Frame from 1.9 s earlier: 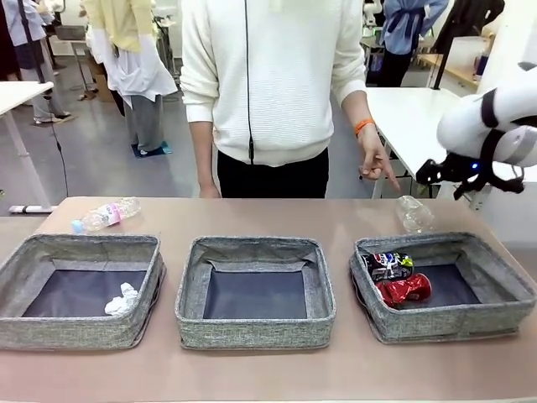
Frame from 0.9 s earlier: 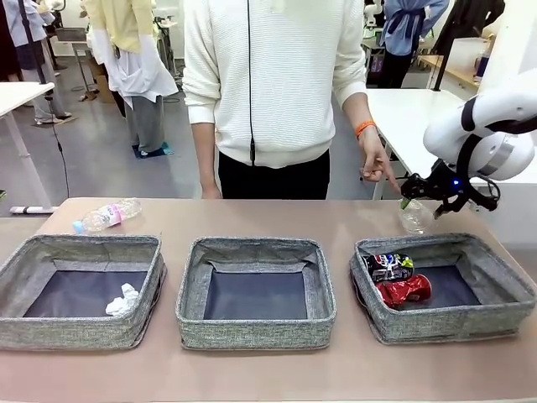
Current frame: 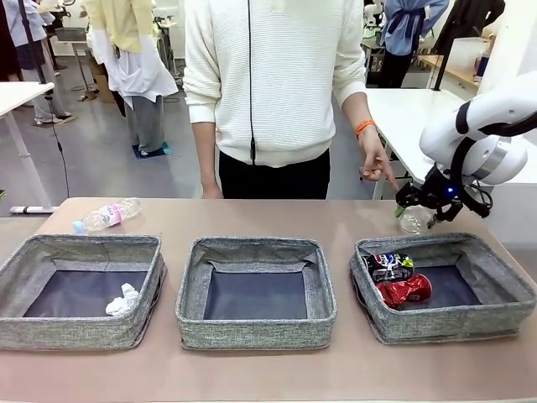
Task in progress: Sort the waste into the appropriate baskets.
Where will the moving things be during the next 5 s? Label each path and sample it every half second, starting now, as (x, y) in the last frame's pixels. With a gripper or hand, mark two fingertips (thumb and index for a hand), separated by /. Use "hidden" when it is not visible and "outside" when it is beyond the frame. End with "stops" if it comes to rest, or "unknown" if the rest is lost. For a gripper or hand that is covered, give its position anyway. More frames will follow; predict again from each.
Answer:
clear plastic cup: (415, 215) (416, 216) (418, 216) (419, 216) (424, 206) (432, 189) (439, 172) (405, 144) (342, 109) (280, 73) (254, 57)
hand on the left: (222, 207)/(216, 219) (222, 207)/(216, 219) (222, 207)/(216, 219) (221, 207)/(215, 219) (217, 207)/(210, 219) (211, 207)/(205, 220) (205, 207)/(199, 220) (207, 207)/(200, 220) (213, 207)/(206, 220) (219, 207)/(212, 219) (228, 207)/(221, 219)
hand on the right: (364, 174)/(398, 191) (364, 174)/(398, 191) (364, 175)/(398, 192) (363, 175)/(396, 191) (353, 180)/(380, 195) (337, 190)/(355, 204) (320, 200)/(330, 212) (316, 204)/(321, 216) (319, 204)/(324, 216) (322, 205)/(326, 216) (327, 205)/(331, 217)
robot's right gripper: (426, 227)/(396, 215) (423, 228)/(399, 219) (425, 228)/(401, 218) (421, 226)/(407, 220) (421, 205)/(413, 200) (445, 160)/(434, 155) (438, 172)/(426, 168) (403, 169)/(391, 163) (305, 91)/(289, 84) (263, 65)/(245, 56) (259, 69)/(240, 61)

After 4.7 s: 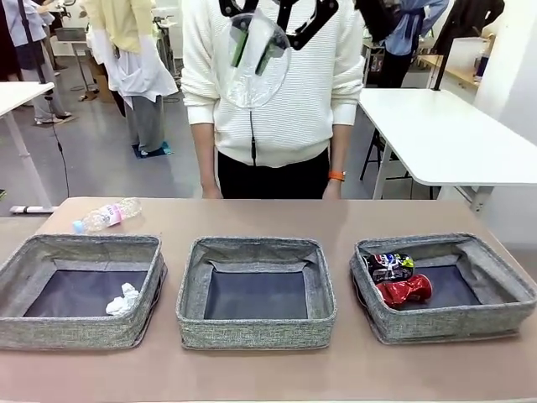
clear plastic cup: (255, 59) (253, 55) (253, 55) (253, 55) (253, 55) (253, 55) (253, 55) (251, 169) (258, 298) (253, 275) (248, 289)
hand on the left: (222, 207)/(215, 219) (232, 207)/(226, 218) (233, 207)/(226, 218) (234, 207)/(227, 218) (234, 205)/(227, 217) (232, 203)/(224, 215) stops
hand on the right: (323, 205)/(327, 217) (330, 206)/(333, 217) (322, 201)/(327, 211) (314, 197)/(320, 205) (283, 181)/(286, 199) (263, 190)/(271, 212) stops
robot's right gripper: (258, 71)/(240, 63) (259, 68)/(240, 60) (258, 68)/(240, 60) (258, 68)/(240, 60) (258, 68)/(240, 60) (258, 68)/(240, 60) (258, 68)/(240, 60) (252, 182)/(236, 177) (260, 295)/(247, 292) (256, 276)/(239, 268) (262, 278)/(233, 266)

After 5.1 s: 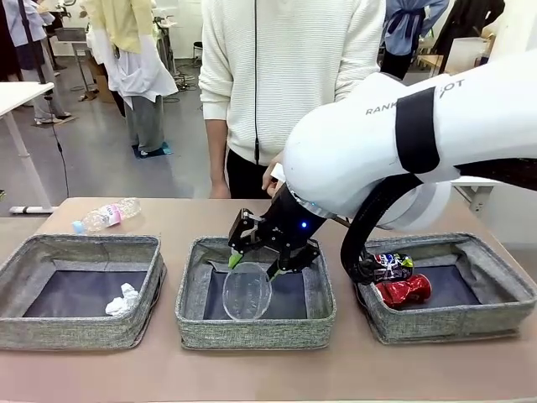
clear plastic cup: (248, 291) (256, 294) (261, 296) stops
hand on the left: (230, 203)/(222, 215) (222, 205)/(214, 217) (212, 207)/(205, 219) (203, 209)/(197, 220) (202, 209)/(195, 221) (204, 209)/(197, 221) (212, 204)/(205, 213) (222, 197)/(215, 203) (206, 184)/(193, 193) (184, 170)/(163, 184) (175, 165)/(151, 181)
hand on the right: (263, 188)/(271, 210) (269, 178)/(277, 199) (289, 186)/(296, 204) (310, 207)/(315, 219) (306, 208)/(311, 220) (307, 207)/(312, 219) (313, 207)/(318, 219) (321, 207)/(324, 219) stops
robot's right gripper: (264, 278)/(232, 264) (270, 278)/(227, 255) (260, 235)/(234, 187) (397, 132)/(432, 68) (497, 226)/(518, 172) (497, 223)/(519, 169) stops

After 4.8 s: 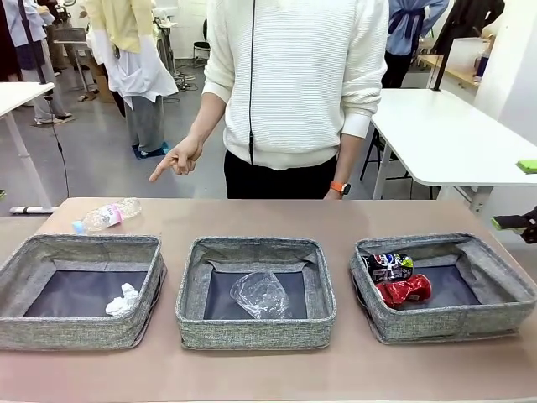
robot's left gripper: outside/(1, 194) outside/(4, 203) (1, 150)/(7, 195) (61, 159)/(50, 166) (97, 189)/(74, 170) (95, 200)/(79, 182) (105, 201)/(95, 186) (114, 217)/(107, 202) (117, 224)/(111, 211) (115, 227)/(110, 217) (114, 220)/(111, 216)

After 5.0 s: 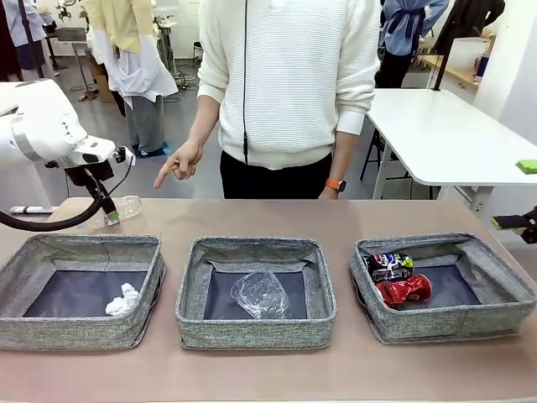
plastic bottle with blue cap: (108, 213) (81, 178) (65, 165) (61, 165) (69, 129) (141, 80) (202, 56) (234, 54) (266, 53) (279, 52) (279, 52)
hand on the left: (177, 170)/(155, 187) (190, 189)/(177, 201) (197, 203)/(190, 212) (197, 206)/(190, 218) (200, 207)/(193, 219) (207, 207)/(200, 219) (215, 207)/(209, 218) (223, 207)/(216, 218) (231, 207)/(224, 218) (239, 201)/(232, 215) (247, 193)/(238, 208)
hand on the right: (318, 207)/(321, 218) (305, 206)/(309, 218) (298, 205)/(302, 217) (297, 205)/(302, 217) (299, 203)/(304, 215) (304, 203)/(309, 215) (310, 205)/(315, 216) (317, 206)/(322, 218) (324, 207)/(328, 219) stops
robot's left gripper: (114, 220)/(111, 216) (104, 198)/(101, 195) (67, 147)/(57, 148) (72, 171)/(62, 171) (73, 151)/(63, 152) (149, 79)/(133, 80) (257, 56)/(240, 59) (298, 79)/(280, 82) (293, 65)/(276, 68) stops

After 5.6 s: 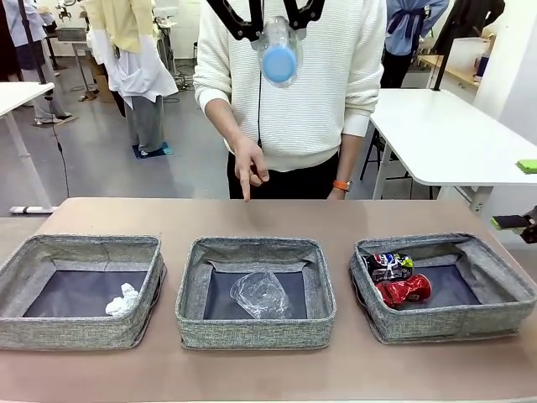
clear plastic cup: (261, 296) (261, 296) (261, 296) (261, 296) (261, 296) (275, 287) (289, 278) stops
plastic bottle with blue cap: (279, 52) (271, 76) (254, 172) (241, 261) (241, 264) (240, 273) (239, 284) (240, 286) stops
hand on the left: (256, 182)/(247, 201) (254, 183)/(244, 201) (252, 184)/(242, 201) (252, 184)/(242, 201) (248, 184)/(239, 201) (235, 193)/(227, 207) (221, 202)/(214, 214) (214, 205)/(207, 216) (208, 207)/(201, 218) stops
hand on the right: (326, 207)/(330, 219) (326, 207)/(330, 219) (326, 207)/(329, 219) (325, 207)/(328, 219) (324, 207)/(327, 219) (321, 206)/(324, 218) (316, 205)/(319, 217) (307, 205)/(312, 216) (300, 204)/(305, 216) stops
robot's left gripper: (293, 65)/(276, 69) (293, 65)/(276, 69) (262, 178)/(248, 178) (245, 269)/(233, 270) (256, 253)/(231, 255) (263, 249)/(223, 253) (269, 245)/(221, 251) (285, 197)/(239, 217) (118, 145)/(103, 189) outside outside

